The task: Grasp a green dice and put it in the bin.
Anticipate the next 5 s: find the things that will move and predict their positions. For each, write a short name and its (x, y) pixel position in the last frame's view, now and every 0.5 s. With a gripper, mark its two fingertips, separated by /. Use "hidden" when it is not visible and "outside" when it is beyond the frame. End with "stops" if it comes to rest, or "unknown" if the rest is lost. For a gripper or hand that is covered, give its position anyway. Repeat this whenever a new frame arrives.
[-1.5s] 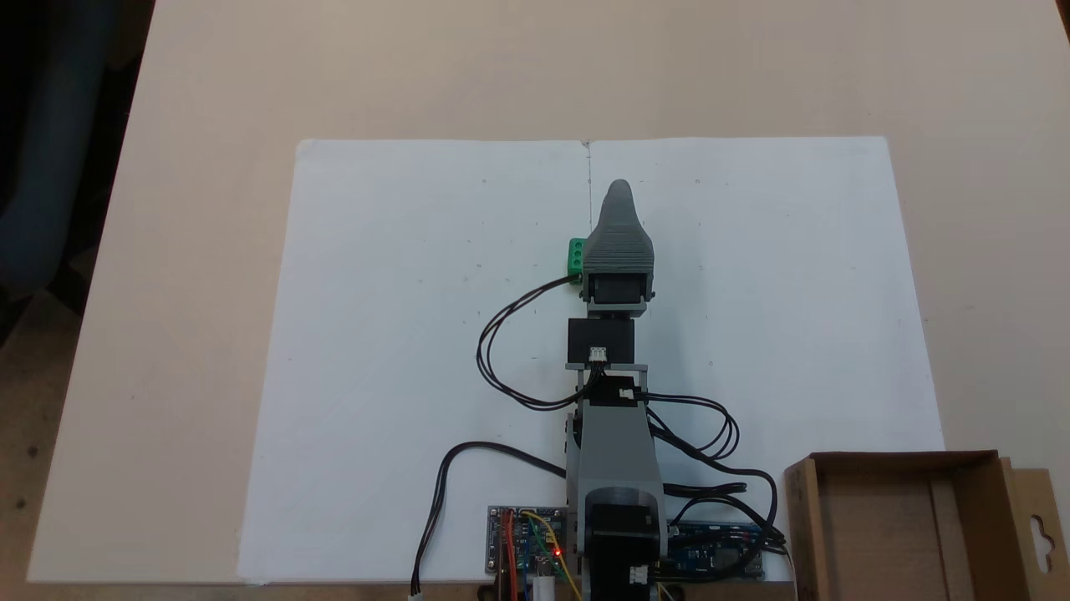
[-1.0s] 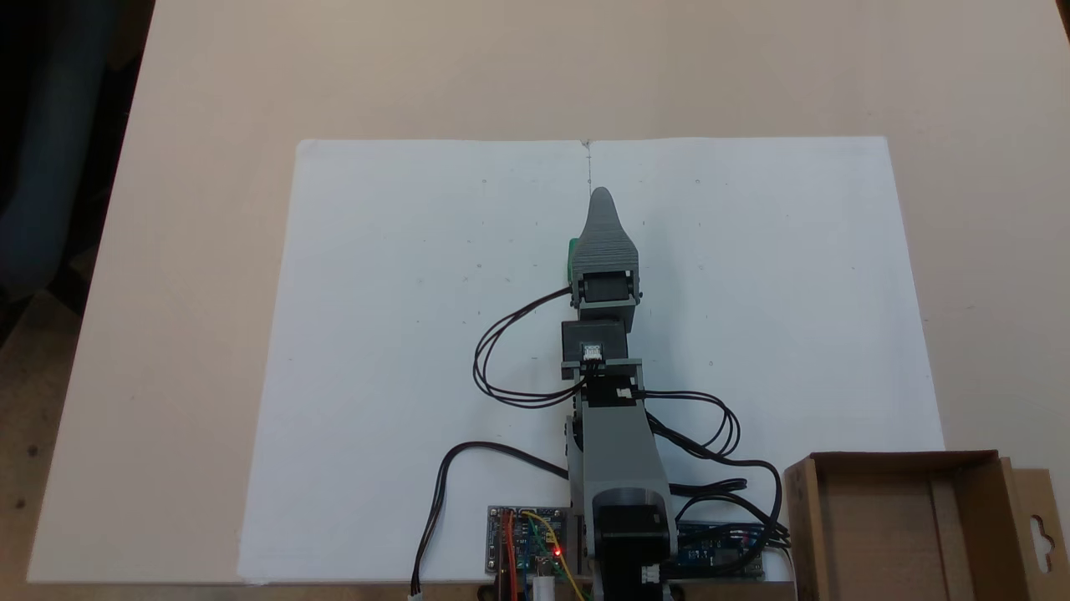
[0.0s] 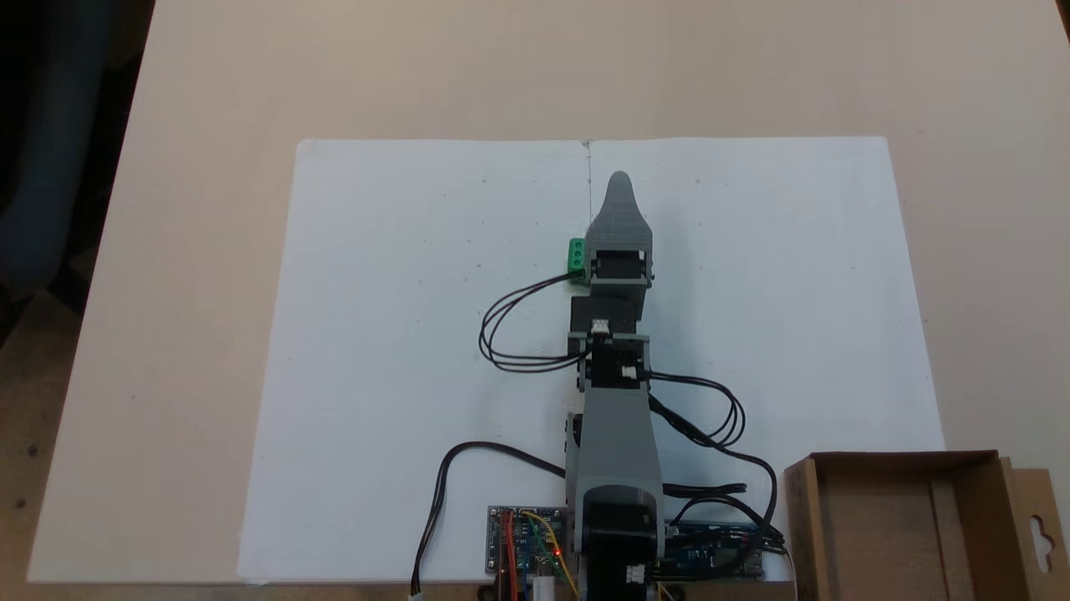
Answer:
gripper: (624, 156)/(618, 172) (628, 68)/(620, 115) (581, 124)/(587, 187) (567, 138)/(580, 200) (569, 134)/(582, 191) (565, 137)/(580, 191) (559, 147)/(575, 199) (558, 157)/(574, 207) (561, 159)/(576, 208) (565, 165)/(578, 208) (570, 170)/(579, 204)

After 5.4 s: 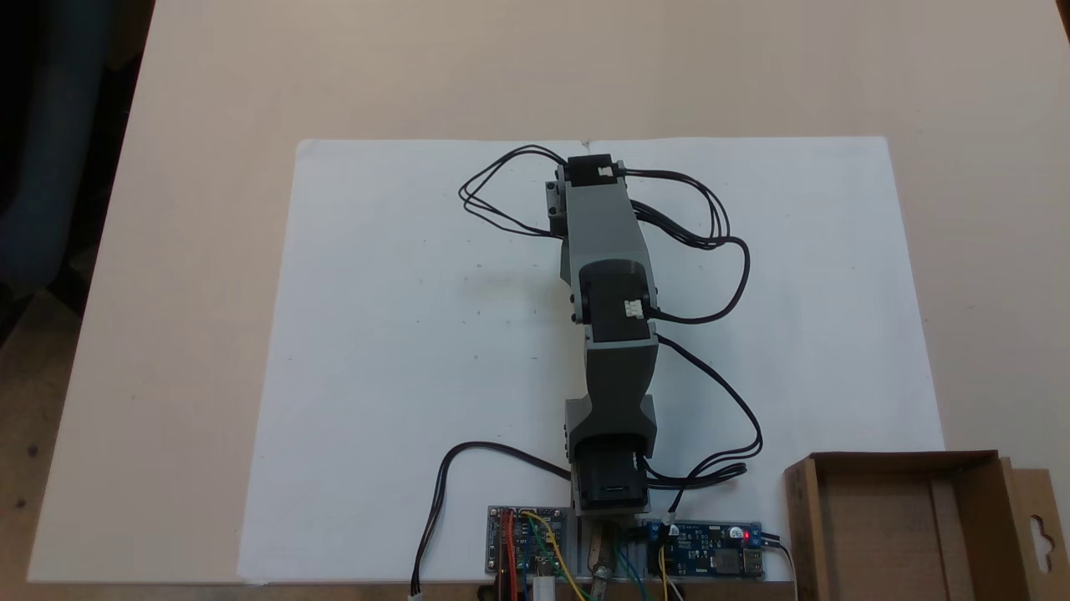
green dice: hidden hidden hidden hidden hidden (944, 549) (930, 567) (920, 581) stops
gripper: (572, 175)/(579, 200) (644, 106)/(646, 136) (883, 83)/(871, 114) outside outside/(1066, 527) outside/(1037, 522) outside (922, 29)/(887, 94) (667, 4)/(664, 63) (616, 76)/(613, 115) (600, 165)/(591, 194)

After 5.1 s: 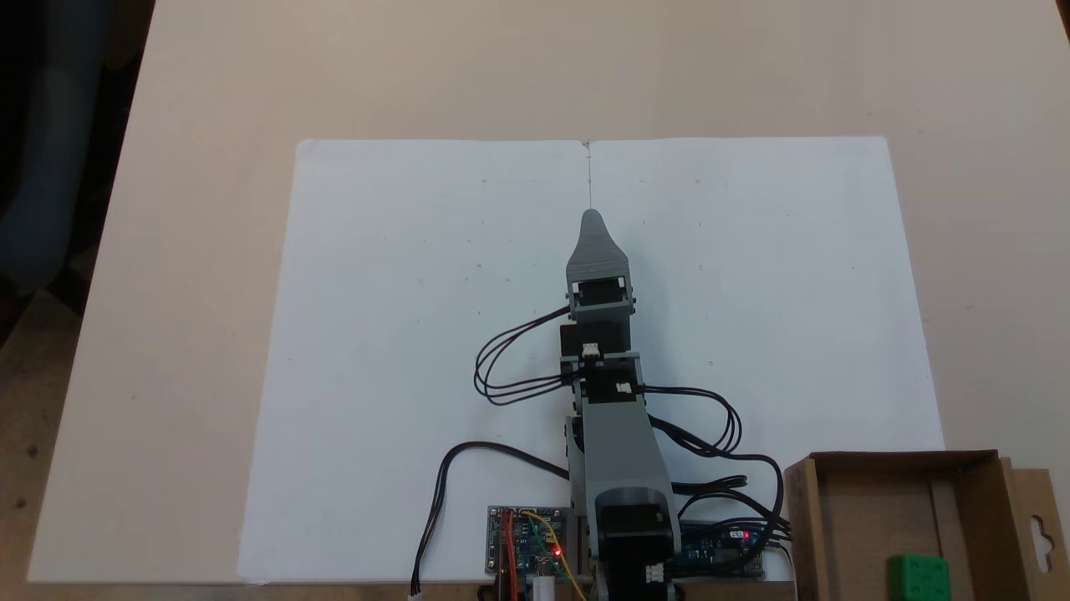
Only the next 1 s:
gripper: (600, 174)/(591, 201) (618, 188)/(607, 197) (624, 208)/(613, 196)

